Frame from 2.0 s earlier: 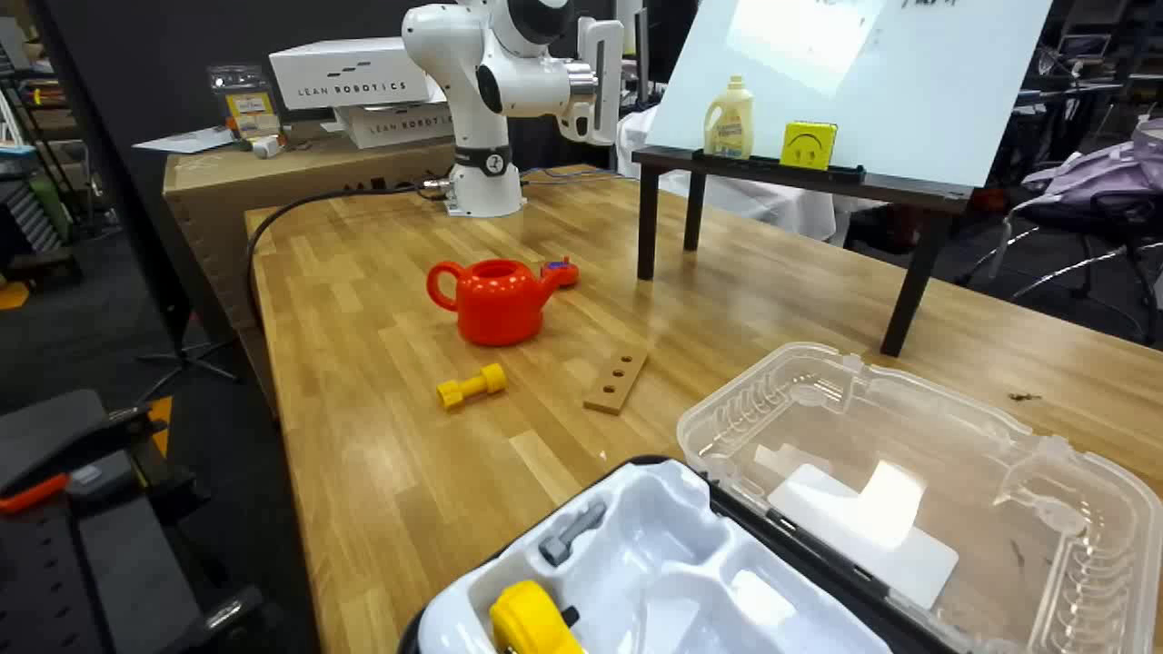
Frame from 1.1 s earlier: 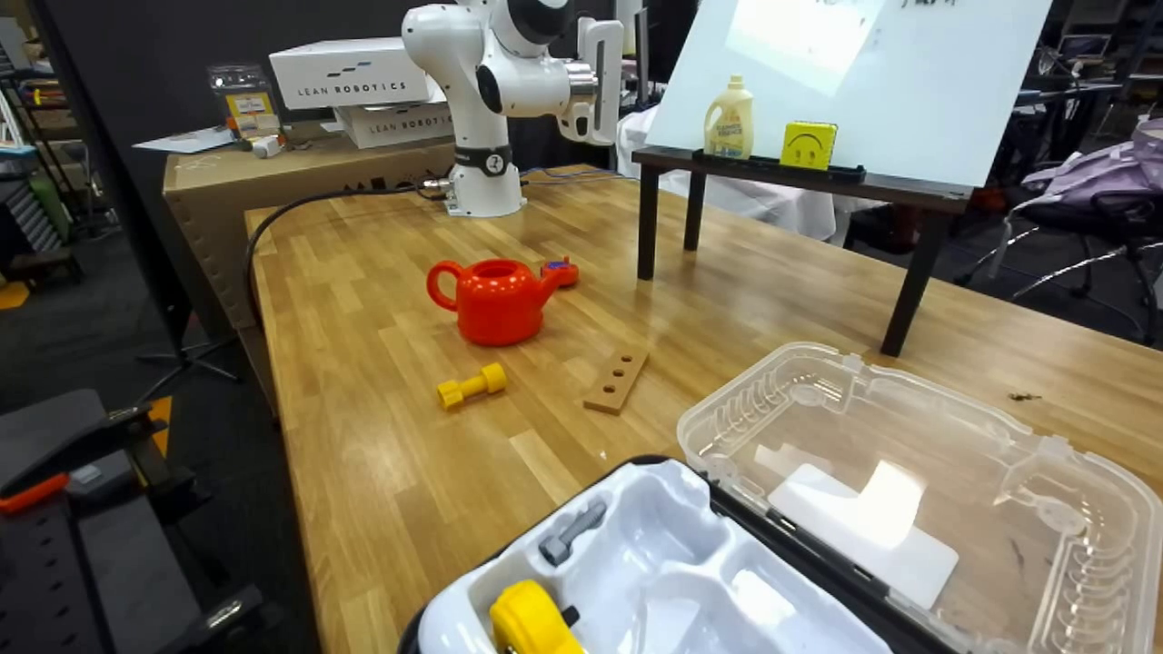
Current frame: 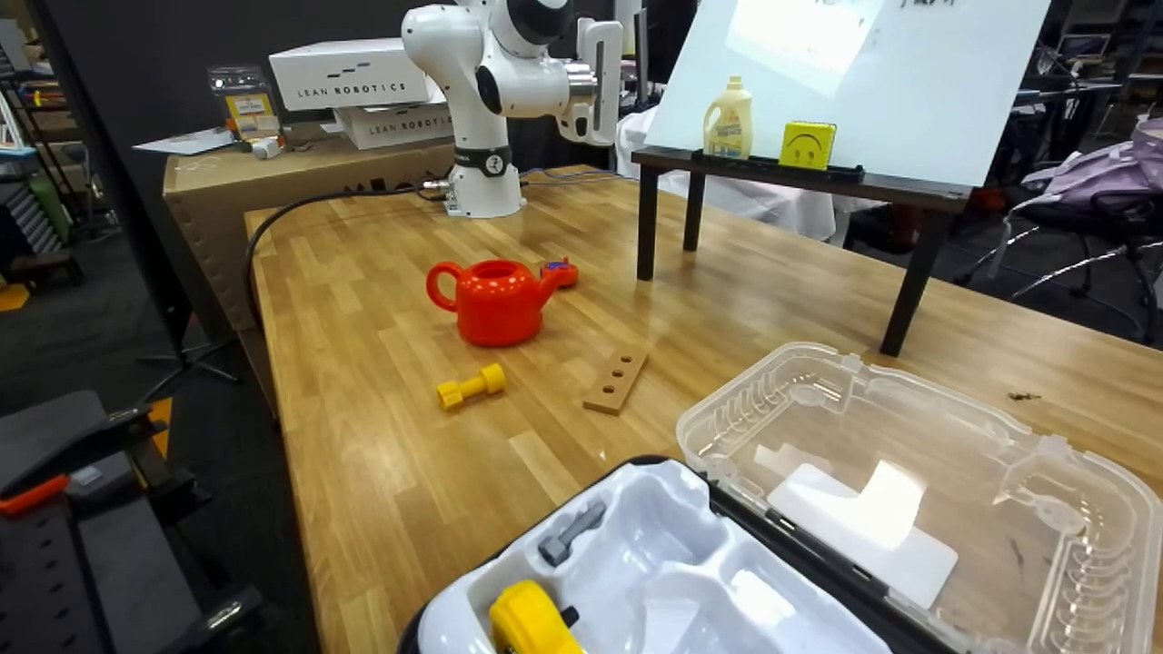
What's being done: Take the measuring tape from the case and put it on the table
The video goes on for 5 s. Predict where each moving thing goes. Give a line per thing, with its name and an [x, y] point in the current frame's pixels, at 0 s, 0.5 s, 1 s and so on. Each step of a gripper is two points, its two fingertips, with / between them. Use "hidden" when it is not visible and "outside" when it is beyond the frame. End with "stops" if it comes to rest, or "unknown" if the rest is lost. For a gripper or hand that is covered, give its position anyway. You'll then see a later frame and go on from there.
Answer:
black robot gripper: outside outside outside [376, 11]/[462, 7] [401, 107]/[507, 85] [432, 233]/[564, 190] [440, 298]/[580, 246] [441, 366]/[582, 304] [449, 498]/[596, 419] [470, 589]/[615, 509] [471, 584]/[614, 507]

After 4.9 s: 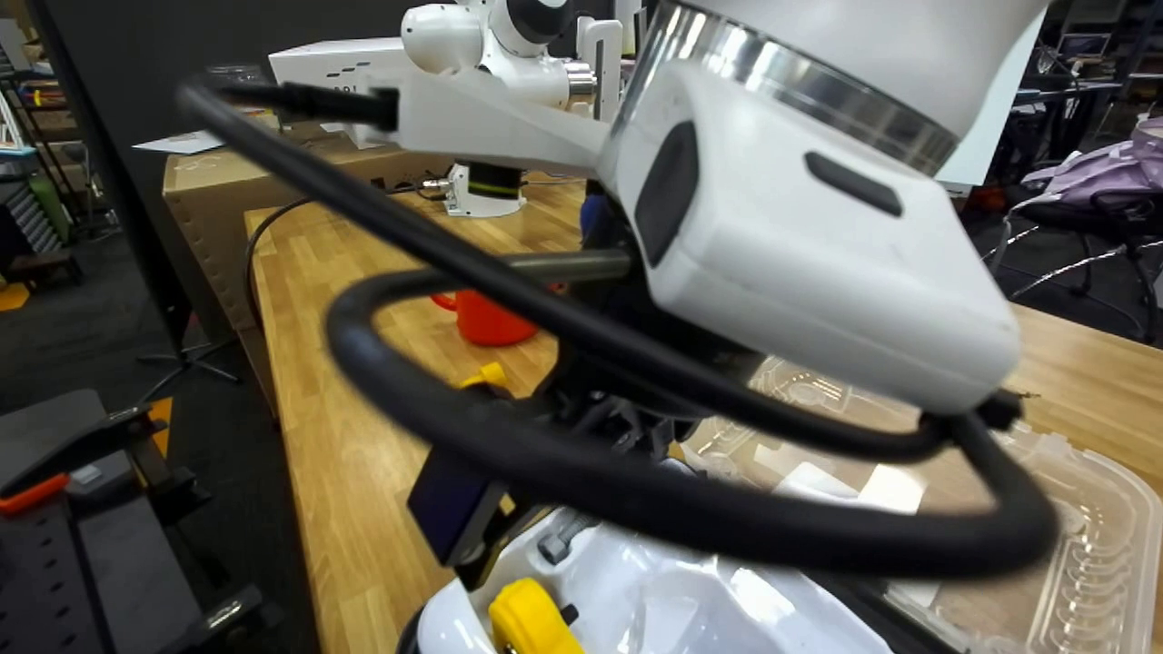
black robot gripper: [472, 585]/[616, 505] [466, 583]/[609, 512] [475, 608]/[613, 536] [486, 635]/[617, 561] [497, 652]/[620, 582] [500, 652]/[624, 586] [503, 652]/[626, 589] [505, 652]/[627, 592] [507, 652]/[613, 599] [515, 648]/[592, 604] [520, 641]/[579, 603]

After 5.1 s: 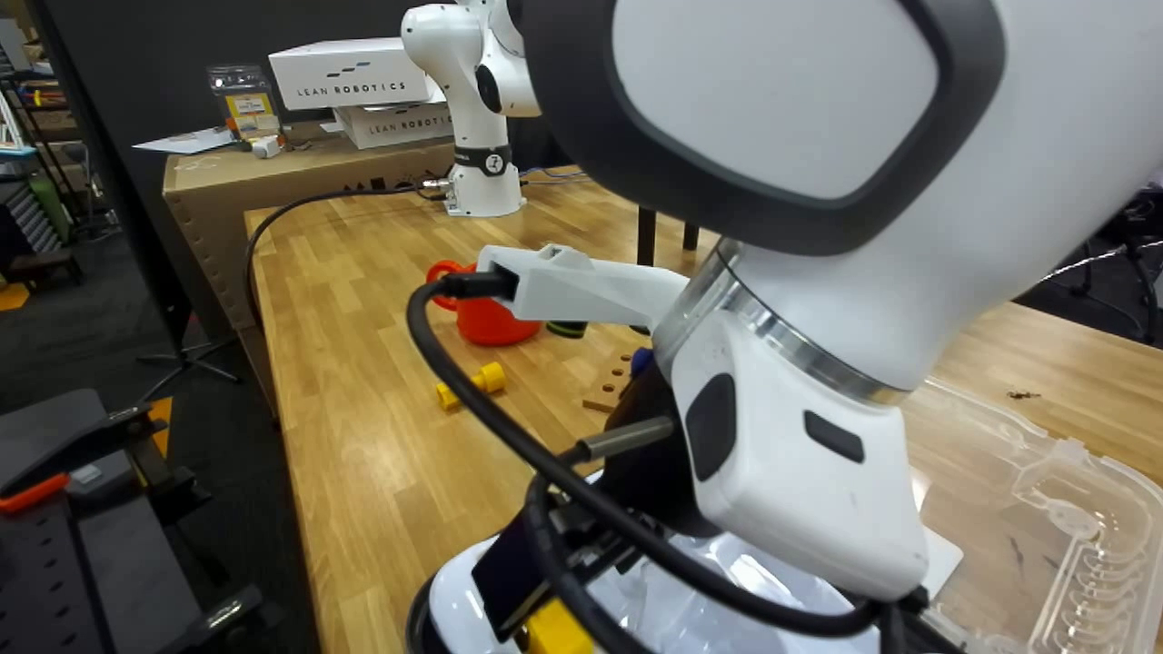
yellow measuring tape: [551, 625] [548, 622] [543, 610] [554, 612] [592, 560] [580, 429] [455, 352] [421, 412] [444, 436] [449, 449] [452, 460]
black robot gripper: [520, 639]/[578, 601] [518, 637]/[576, 599] [518, 634]/[569, 590] [528, 637]/[579, 590] [568, 583]/[615, 537] [564, 453]/[597, 406] [448, 374]/[465, 330] [418, 436]/[430, 390] [442, 458]/[453, 415] [424, 476]/[452, 415] [399, 494]/[448, 411]

